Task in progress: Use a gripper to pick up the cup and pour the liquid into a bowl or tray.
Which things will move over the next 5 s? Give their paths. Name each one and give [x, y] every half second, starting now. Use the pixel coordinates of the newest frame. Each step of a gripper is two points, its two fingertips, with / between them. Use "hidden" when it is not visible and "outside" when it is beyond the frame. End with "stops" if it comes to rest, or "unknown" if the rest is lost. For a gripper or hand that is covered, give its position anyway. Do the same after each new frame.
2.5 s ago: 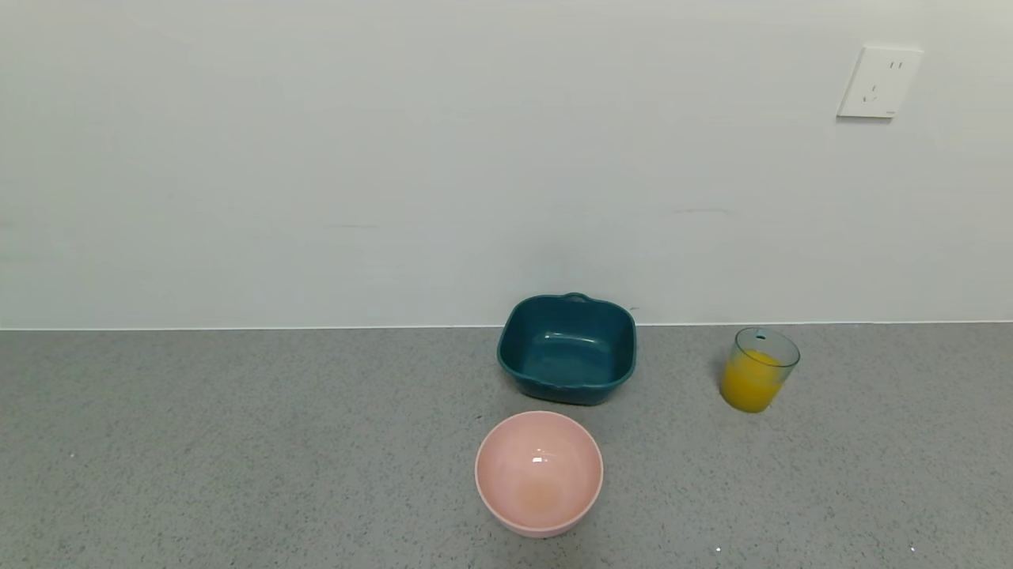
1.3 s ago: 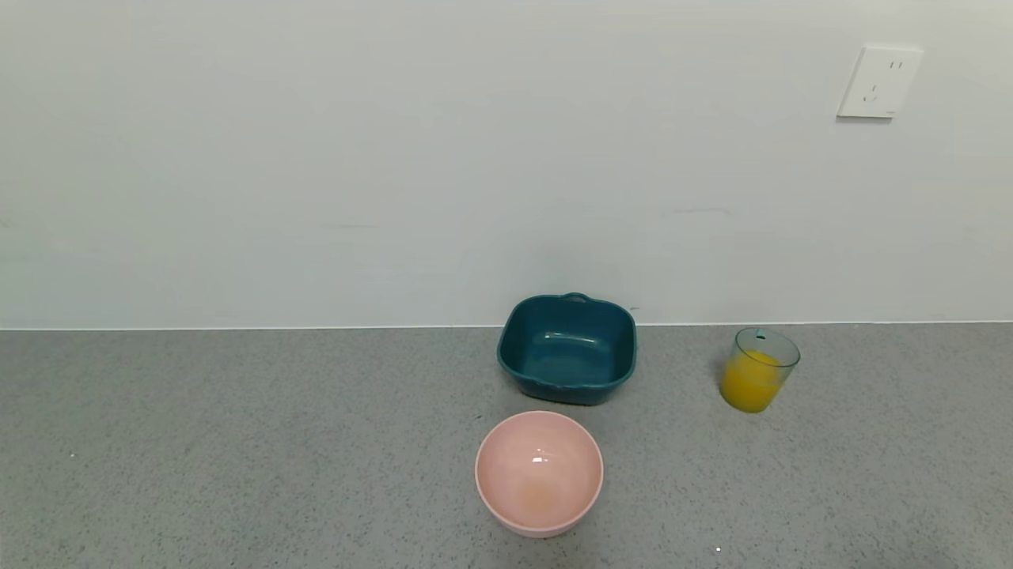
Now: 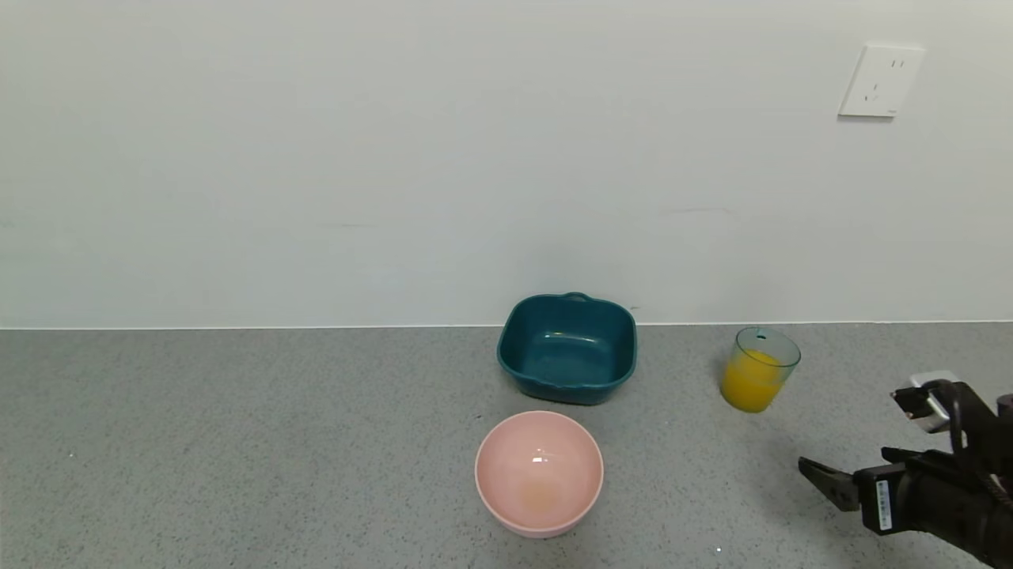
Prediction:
robot's right gripper: [806, 464]/[886, 453] [751, 432]/[828, 427] [741, 414]/[815, 415] [731, 396]/[800, 400] [730, 384]/[796, 391] [724, 373]/[788, 379] [724, 369]/[786, 376] [722, 365]/[783, 372] [720, 360]/[781, 367] stops

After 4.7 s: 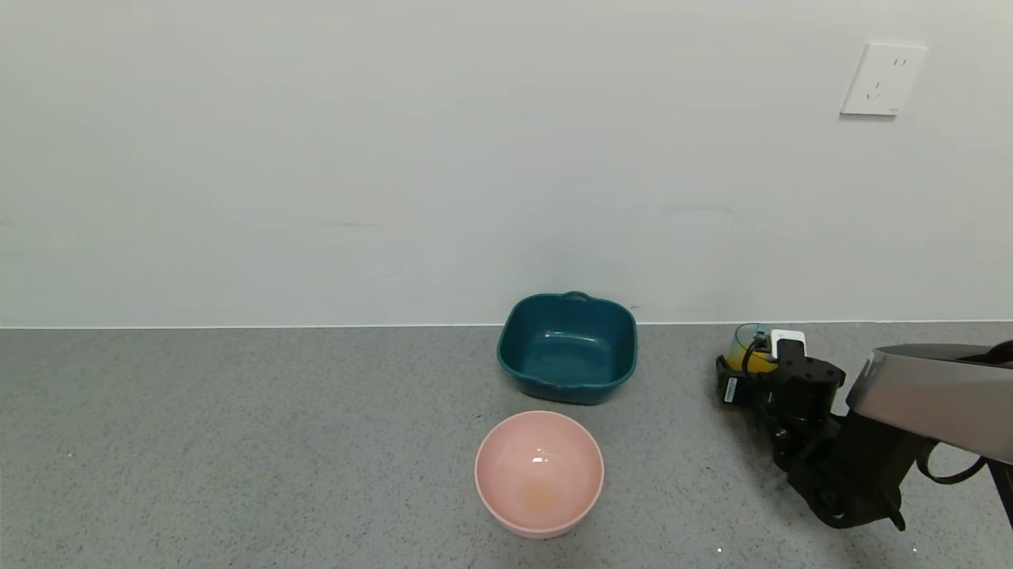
translucent blue cup: [753, 365] [754, 362] [748, 345] [730, 307] [712, 269] [687, 258] [668, 265] [643, 282] [628, 289] [624, 292] [616, 294]
robot's right gripper: [726, 361]/[774, 366] [726, 360]/[775, 366] [725, 348]/[775, 352] [711, 316]/[763, 317] [683, 272]/[737, 265] [659, 261]/[712, 246] [640, 272]/[690, 252] [622, 296]/[667, 270] [609, 306]/[650, 277] [610, 312]/[647, 279] [613, 319]/[644, 281]

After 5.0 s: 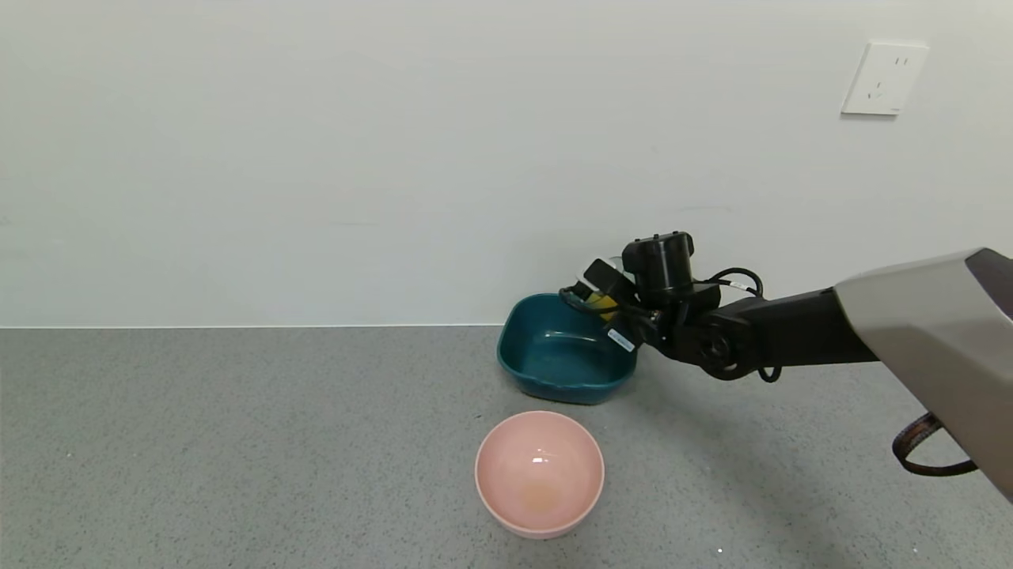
robot's right gripper: [613, 319]/[644, 281] [619, 315]/[645, 274] [622, 317]/[643, 275] [626, 319]/[644, 275] [634, 318]/[645, 272] [643, 315]/[648, 268] [652, 313]/[650, 265] [652, 299]/[644, 252] [650, 301]/[636, 254] [646, 297]/[628, 252] [644, 294]/[626, 248]

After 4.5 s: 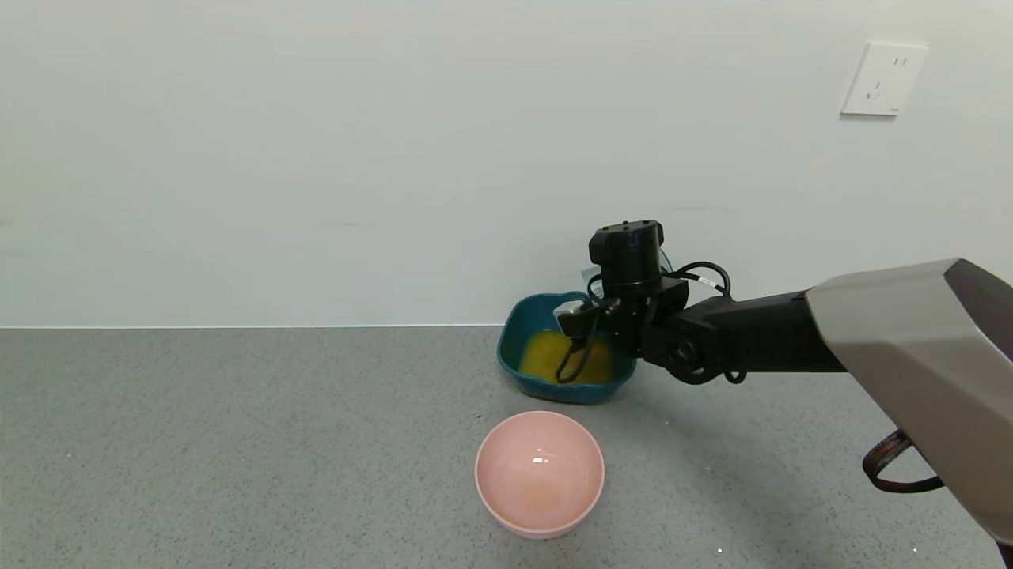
translucent blue cup: [619, 288] [617, 285] [615, 290] [612, 297] [616, 302] [674, 300] [721, 299] [732, 309] [736, 327] [748, 340] [746, 351]
robot's right gripper: [646, 297]/[627, 251] [644, 293]/[626, 247] [643, 286]/[632, 238] [625, 299]/[634, 251] [626, 312]/[657, 272] [661, 312]/[712, 288] [690, 302]/[748, 299] [699, 309]/[756, 312] [706, 329]/[760, 333] [724, 338]/[775, 343] [718, 353]/[768, 357]

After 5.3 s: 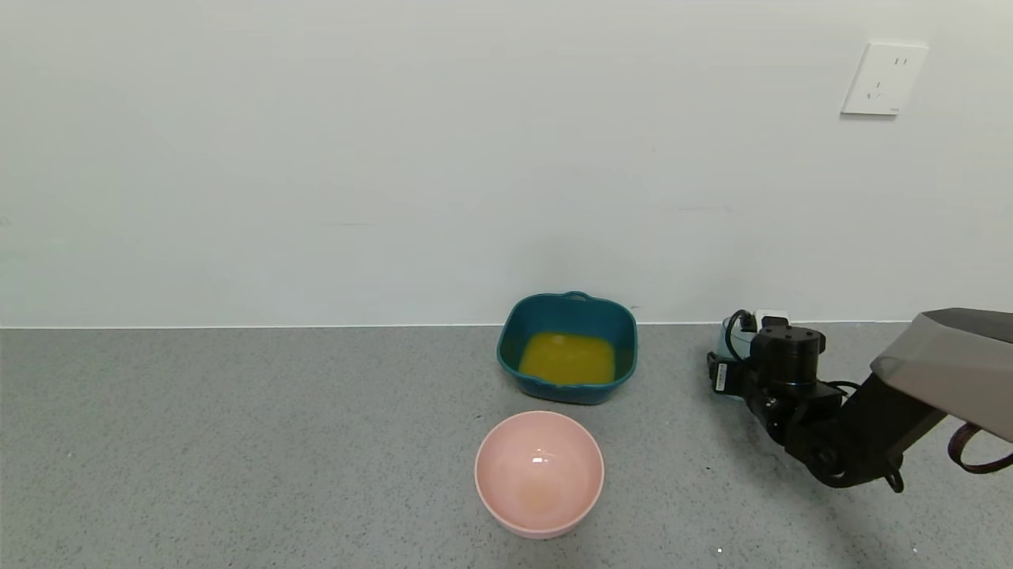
robot's right gripper: [716, 356]/[765, 361] [714, 357]/[762, 362] [713, 359]/[761, 363] [708, 363]/[762, 368] [707, 365]/[765, 369] [713, 374]/[775, 375] [747, 381]/[820, 379] [841, 390]/[935, 385] [1011, 442]/outside outside outside

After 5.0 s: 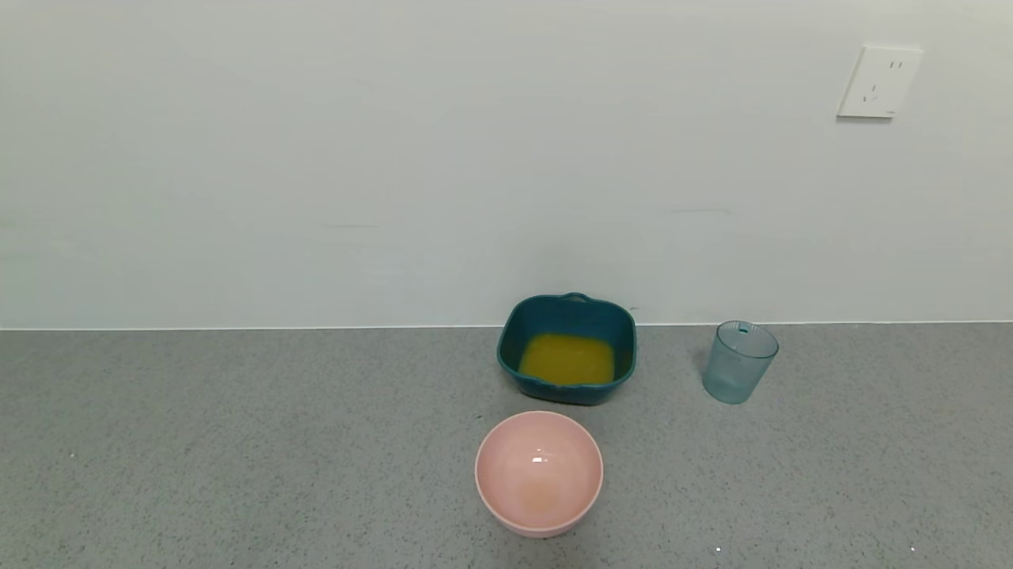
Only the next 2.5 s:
robot's right gripper: outside outside outside outside outside/[970, 478] outside

